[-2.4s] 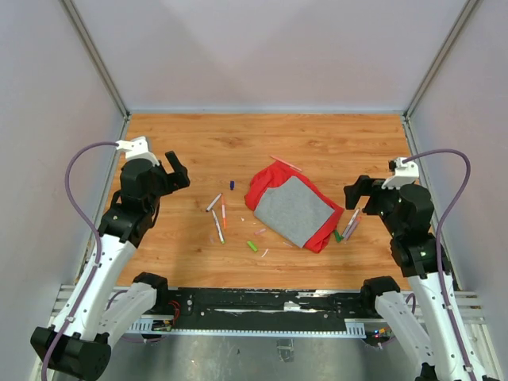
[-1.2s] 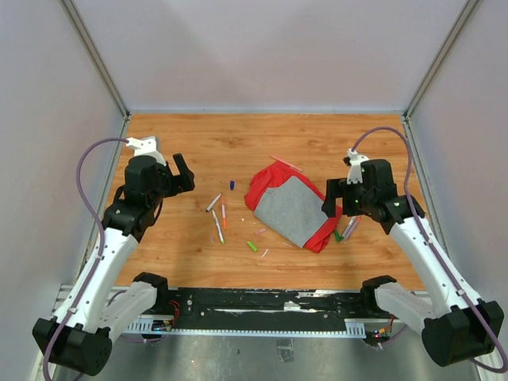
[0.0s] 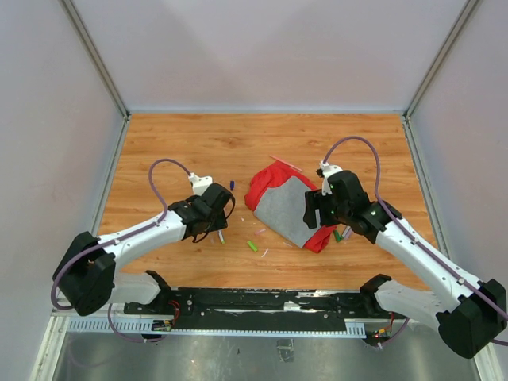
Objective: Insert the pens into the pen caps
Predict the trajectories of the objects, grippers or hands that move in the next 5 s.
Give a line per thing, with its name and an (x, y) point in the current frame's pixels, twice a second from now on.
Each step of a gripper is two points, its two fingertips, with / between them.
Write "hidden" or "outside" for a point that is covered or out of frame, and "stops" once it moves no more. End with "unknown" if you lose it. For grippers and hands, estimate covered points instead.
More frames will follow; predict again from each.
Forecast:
white pen with green end: (217, 226) (217, 226) (217, 226) (219, 226) (219, 225) (220, 219) (226, 214) (245, 214) (259, 218) (269, 221) (269, 221)
robot's left gripper: (211, 224)/(222, 221) (214, 225)/(222, 223) (217, 226)/(222, 224) (218, 224)/(221, 223) (219, 223)/(220, 223) (216, 218)/(218, 217) (225, 210)/(226, 210) (248, 214)/(250, 215) (265, 219)/(266, 220) (270, 221)/(271, 221) (270, 221)/(271, 221)
robot's right gripper: (305, 218)/(325, 213) (305, 220)/(325, 215) (305, 219)/(326, 214) (306, 219)/(327, 214) (306, 220)/(328, 215) (304, 216)/(330, 211) (306, 209)/(331, 206) (292, 211)/(310, 206) (280, 211)/(291, 208) (269, 212)/(275, 212) (266, 211)/(267, 211)

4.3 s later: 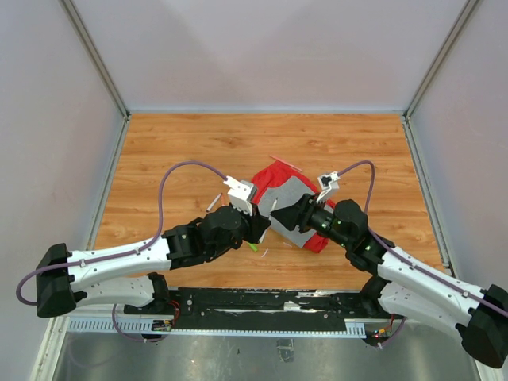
white pen with green end: (268, 221) (269, 221) (269, 221) (270, 219) (271, 220) (270, 220) (269, 220) (261, 217) (246, 211) (224, 204) (208, 199)
robot's left gripper: (269, 220)/(270, 221) (270, 221)/(271, 222) (266, 219)/(273, 222) (266, 220)/(275, 224) (268, 221)/(275, 225) (274, 225)/(276, 225) (273, 225)/(274, 226) (264, 225)/(266, 226) (251, 215)/(253, 216) (227, 205)/(229, 205) (210, 199)/(212, 200)
robot's right gripper: (272, 212)/(280, 211) (266, 211)/(270, 211) (265, 211)/(266, 211) (267, 209)/(268, 209) (267, 209)/(268, 209) (267, 210)/(268, 210) (267, 210)/(268, 209) (265, 211)/(272, 207) (272, 213)/(285, 207) (276, 221)/(295, 216) (249, 227)/(265, 221)

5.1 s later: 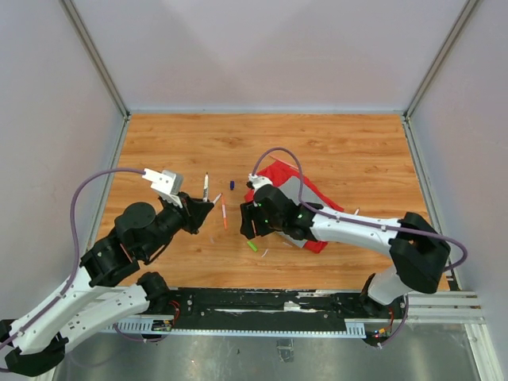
white pen with green end: (205, 197) (203, 198) (202, 198) (202, 198) (202, 197) (201, 196) (204, 196) (218, 198) (242, 209) (262, 219) (265, 219)
light green pen cap: (252, 246) (252, 246) (252, 246) (252, 246) (252, 246) (251, 246) hidden (272, 220) (278, 209) (282, 196) (281, 193)
robot's left gripper: (211, 202)/(213, 202) (210, 203)/(212, 204) (210, 204)/(212, 205) (210, 204)/(211, 204) (210, 204)/(211, 204) (207, 202)/(208, 202) (207, 201)/(209, 202) (221, 203)/(223, 204) (255, 223)/(256, 224) (267, 226)/(268, 228) (269, 229)/(270, 230)
robot's right gripper: (242, 230)/(256, 224) (244, 242)/(254, 237) (247, 249)/(254, 243) (247, 249)/(254, 244) (249, 249)/(254, 245) (250, 245)/(251, 244) (252, 248)/(252, 247) (265, 226)/(266, 226) (279, 204)/(280, 204) (283, 192)/(284, 192) (283, 190)/(283, 190)

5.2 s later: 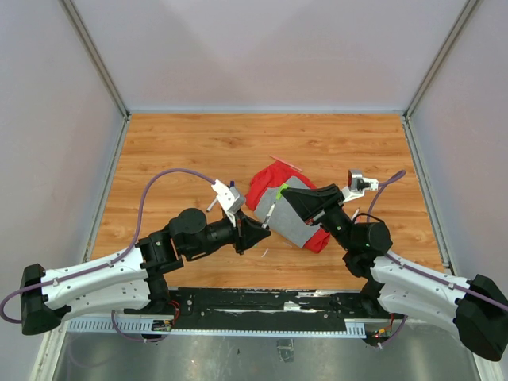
light green pen cap: (281, 191) (281, 192) (280, 195) (279, 196) (279, 195) (279, 195) (277, 199) (274, 203) stops
robot's right gripper: (283, 189)/(283, 189) (283, 190)/(283, 190) (281, 192)/(281, 192) (280, 194)/(281, 193) (281, 192)/(281, 191) (281, 191)/(282, 191) (280, 194)/(280, 193) (276, 203)/(277, 202) (271, 205)/(272, 205) (277, 218)/(282, 211) (289, 205)/(300, 199)

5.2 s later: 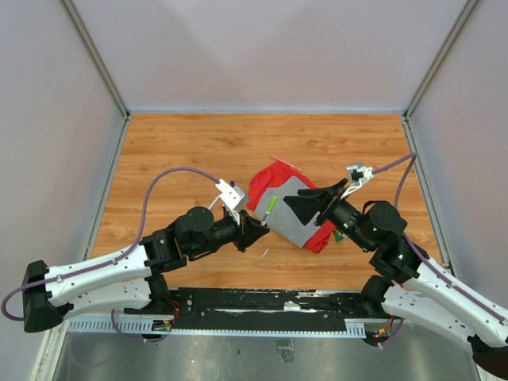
white pen with green end: (265, 218) (266, 220) (267, 220) (266, 221) (264, 226) (261, 231) (262, 223) (258, 220) hidden (203, 180) (204, 181)
light green pen cap: (272, 204) (272, 206) (272, 207) (272, 208) (271, 213) (268, 218) (269, 209) (265, 206) hidden hidden hidden
robot's left gripper: (267, 227)/(269, 228) (268, 228)/(270, 229) (269, 228)/(270, 229) (267, 228)/(269, 229) (266, 231)/(267, 233) (263, 235)/(264, 237) (266, 236)/(267, 237) (261, 228)/(262, 230) (244, 203)/(245, 203) (208, 182)/(210, 182) (204, 181)/(206, 181)
robot's right gripper: (285, 197)/(297, 190) (268, 199)/(278, 194) (266, 198)/(267, 197) (265, 201)/(267, 200) (264, 206)/(266, 205) (259, 211)/(261, 210) (264, 210)/(266, 209) (287, 209)/(301, 203) (298, 219)/(319, 213) (297, 224)/(317, 217) (295, 231)/(314, 223)

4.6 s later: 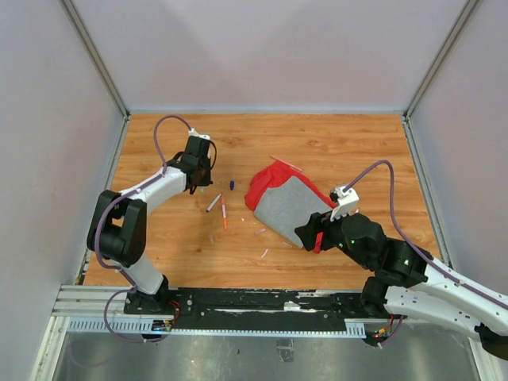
robot's left gripper: (203, 180)/(205, 180) (204, 183)/(206, 183) (203, 184)/(207, 184) (204, 184)/(206, 184) (202, 185)/(207, 184) (206, 169)/(213, 168) (221, 179)/(229, 180) (208, 199)/(215, 201) stops
robot's right gripper: (296, 228)/(316, 221) (295, 231)/(314, 224) (297, 230)/(316, 223) (301, 231)/(319, 224) (301, 231)/(321, 225) (308, 222)/(331, 218) (337, 212)/(356, 217) (348, 210)/(360, 215) (348, 210)/(357, 213) stops

